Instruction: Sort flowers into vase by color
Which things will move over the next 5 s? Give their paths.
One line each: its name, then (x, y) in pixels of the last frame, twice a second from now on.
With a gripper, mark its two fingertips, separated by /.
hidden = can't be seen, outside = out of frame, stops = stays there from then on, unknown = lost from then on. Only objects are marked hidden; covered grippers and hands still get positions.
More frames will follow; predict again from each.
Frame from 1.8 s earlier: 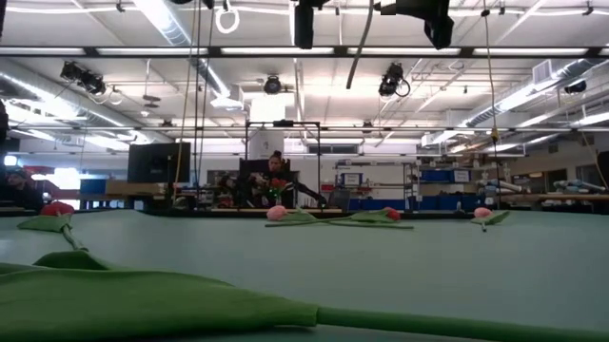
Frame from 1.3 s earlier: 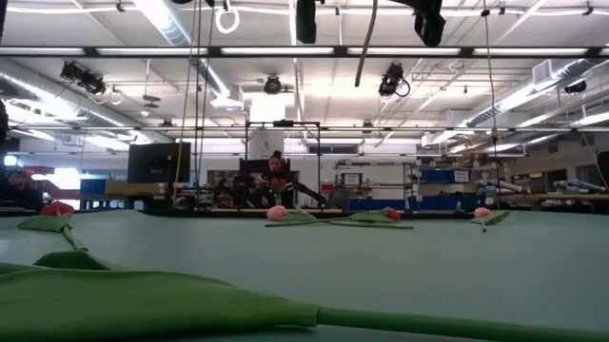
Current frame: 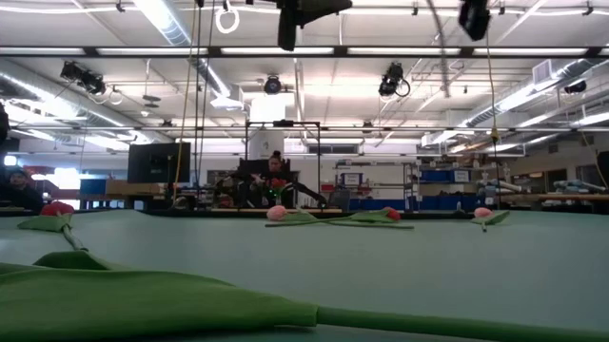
robot's left gripper: (351, 4)/outside (336, 14)/outside (332, 27)/(340, 3) (328, 38)/(337, 16) (327, 40)/(336, 18) (321, 52)/(331, 30) (227, 132)/(247, 121) (172, 188)/(199, 180) (175, 189)/(201, 180) (212, 176)/(233, 164) (254, 68)/(254, 37)
robot's right gripper: outside outside outside outside outside outside outside outside outside/(507, 11) outside outside

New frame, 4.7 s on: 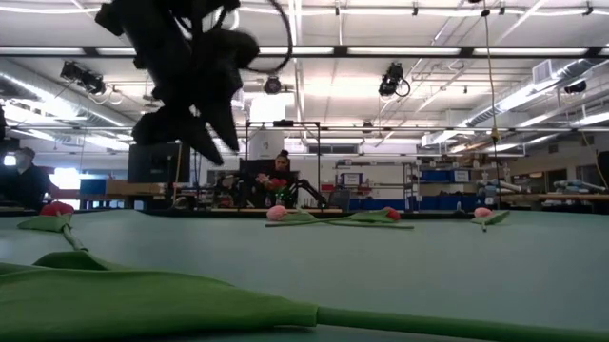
tulip with long green stem and broad leaves: (190, 304) (190, 304) (190, 304) (198, 303) (192, 289) (173, 287) (157, 289) (156, 274) (151, 201) (166, 134) (258, 93)
robot's left gripper: (221, 163)/(236, 150) (187, 37)/outside (124, 126)/(60, 87) (63, 270)/outside outside (57, 202)/(55, 202) (120, 116)/(100, 103) (61, 260)/outside (11, 294)/outside (208, 118)/(206, 119) (334, 57)/(333, 58)
robot's right gripper: outside outside outside/(350, 14) outside/(348, 20) outside/(348, 20) outside/(348, 17) outside/(350, 23) outside/(357, 32) outside/(357, 34) outside/(372, 20) (392, 15)/(388, 59)

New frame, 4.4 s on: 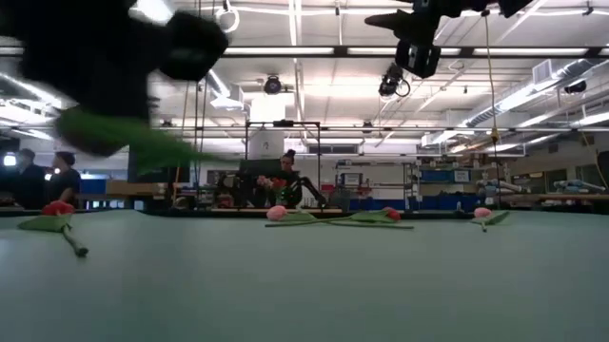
tulip with long green stem and broad leaves: (147, 143) (239, 101) (331, 60) (406, 28) (412, 36) (417, 41) hidden hidden hidden hidden hidden
robot's left gripper: (151, 148)/(148, 148) (328, 59)/(327, 60) (357, 36)/(356, 37) (360, 33)/(359, 36) (341, 3)/outside (288, 29)/(295, 7) (280, 44)/(288, 16) (257, 86)/(268, 63) (253, 102)/(265, 82) stops
robot's right gripper: outside/(368, 22) (390, 13)/(387, 58) (399, 8)/(393, 51) (394, 21)/(394, 25) (370, 51)/(370, 51) (437, 3)/(437, 3) outside outside outside outside outside

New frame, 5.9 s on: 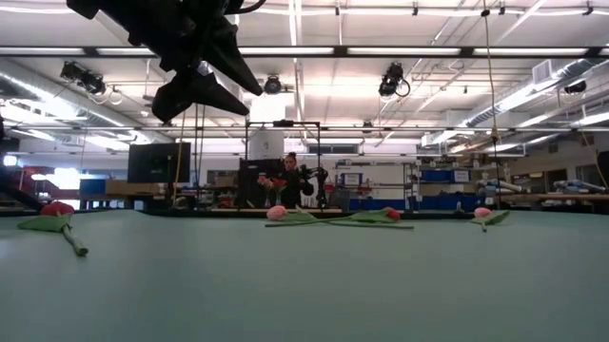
red tulip: (55, 224) (55, 224) (55, 224) (55, 224) (55, 224) (55, 224) (56, 223) (57, 222) (115, 103) hidden hidden
robot's left gripper: (248, 111)/(261, 93) (245, 114)/(258, 96) (245, 115)/(258, 96) (240, 123)/(254, 106) (142, 170)/(169, 159) (65, 189)/(97, 188) (41, 228)/(76, 228) (61, 230)/(65, 230) (161, 133)/(162, 132) outside outside
robot's right gripper: outside outside outside outside outside outside outside outside outside/(392, 5) outside/(386, 17) outside/(369, 7)

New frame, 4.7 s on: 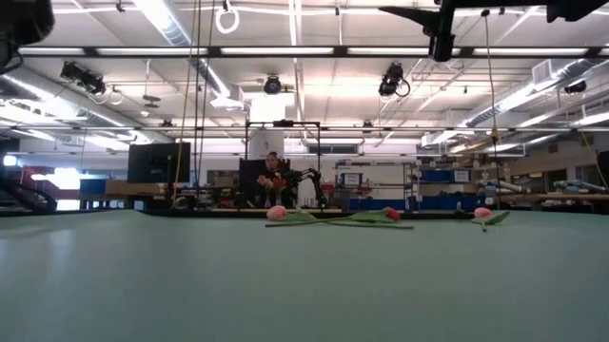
robot's left gripper: outside outside outside outside outside outside outside outside (220, 49)/(239, 32) (249, 114)/(268, 104) (248, 150)/(259, 142)
robot's right gripper: outside/(378, 8) outside/(361, 1) outside outside outside outside (354, 80)/(377, 110) (403, 149)/(432, 162) (429, 163)/(457, 173) (463, 186)/(494, 190) (479, 212)/(504, 217)

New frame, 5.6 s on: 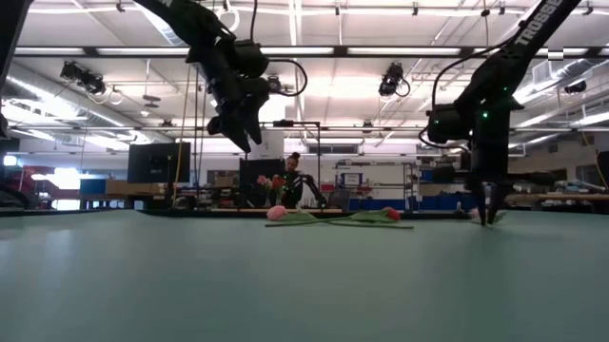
pink tulip: (487, 219) (447, 189) (377, 106) (363, 53) (361, 54) (356, 52) hidden hidden hidden hidden hidden
robot's left gripper: (248, 151)/(258, 143) (246, 151)/(255, 141) (339, 83)/(347, 63) (362, 50)/(372, 27) (362, 42)/(371, 27) (344, 32)/(345, 31) outside outside outside outside outside
robot's right gripper: (484, 224)/(489, 224) (446, 190)/(446, 190) (372, 102)/(372, 102) (359, 47)/(359, 47) (358, 50)/(358, 50) (359, 56)/(362, 65) (365, 77)/(372, 93) (369, 82)/(376, 99) (373, 77)/(384, 96) (381, 74)/(393, 95) (387, 66)/(399, 88)

